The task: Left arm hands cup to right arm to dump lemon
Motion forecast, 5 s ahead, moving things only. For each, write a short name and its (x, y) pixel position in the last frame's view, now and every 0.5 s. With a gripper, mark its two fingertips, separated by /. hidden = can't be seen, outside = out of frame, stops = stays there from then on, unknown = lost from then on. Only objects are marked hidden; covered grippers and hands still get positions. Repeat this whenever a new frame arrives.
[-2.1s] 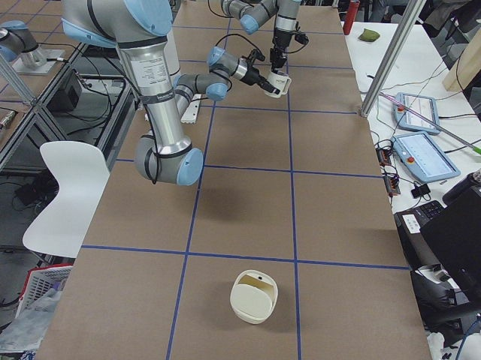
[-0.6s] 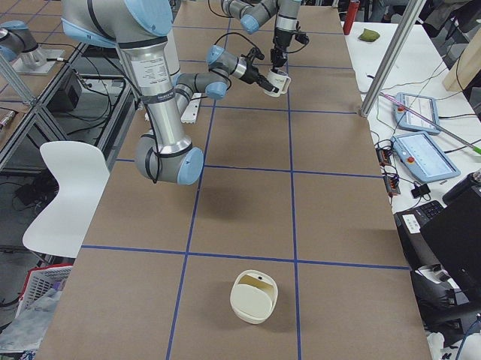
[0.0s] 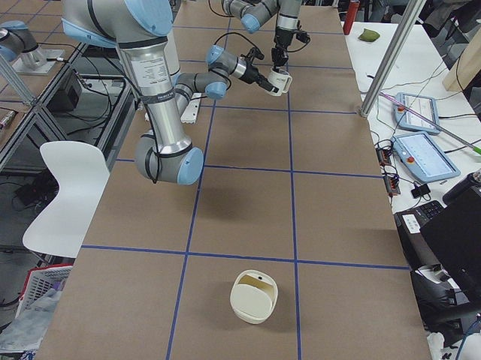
white mug: (279, 83) (286, 78) (295, 65) (305, 51) (313, 38) (300, 29) (288, 24) (275, 26) (270, 33) (264, 39) (263, 41)
robot's left gripper: (278, 73)/(278, 73) (285, 69)/(286, 69) (296, 58)/(297, 58) (309, 43)/(309, 43) (313, 28)/(313, 29) (305, 17)/(305, 17) (286, 16)/(287, 16) (276, 18)/(276, 18) (271, 26)/(271, 26) (266, 33)/(266, 33) (264, 35)/(264, 36)
robot's right gripper: (271, 84)/(278, 92) (271, 86)/(278, 93) (272, 87)/(279, 94) (284, 92)/(292, 101) (297, 103)/(306, 113) (304, 115)/(313, 129) (302, 132)/(310, 148) (297, 143)/(306, 162) (296, 148)/(304, 167) stops

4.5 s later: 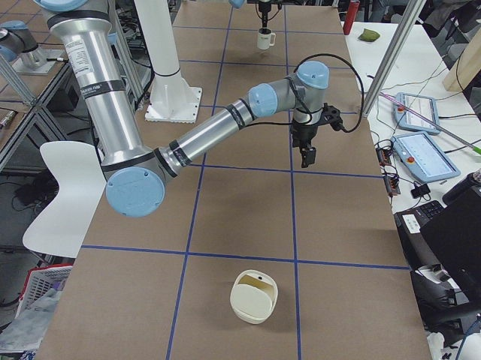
robot's left gripper: (266, 33)/(266, 33) (264, 35)/(264, 35) (264, 36)/(264, 37) (264, 32)/(264, 37) (263, 22)/(262, 30) (267, 11)/(264, 19) (267, 1)/(264, 9) outside/(266, 6) outside/(266, 7) outside/(266, 0) outside
robot's right gripper: (296, 148)/(304, 167) (296, 148)/(305, 167) (296, 148)/(305, 167) (296, 149)/(304, 168) (294, 153)/(303, 172) (284, 177)/(294, 198) (260, 202)/(267, 228) (252, 224)/(257, 251) (252, 234)/(257, 261) (255, 233)/(259, 260) (257, 228)/(260, 256)

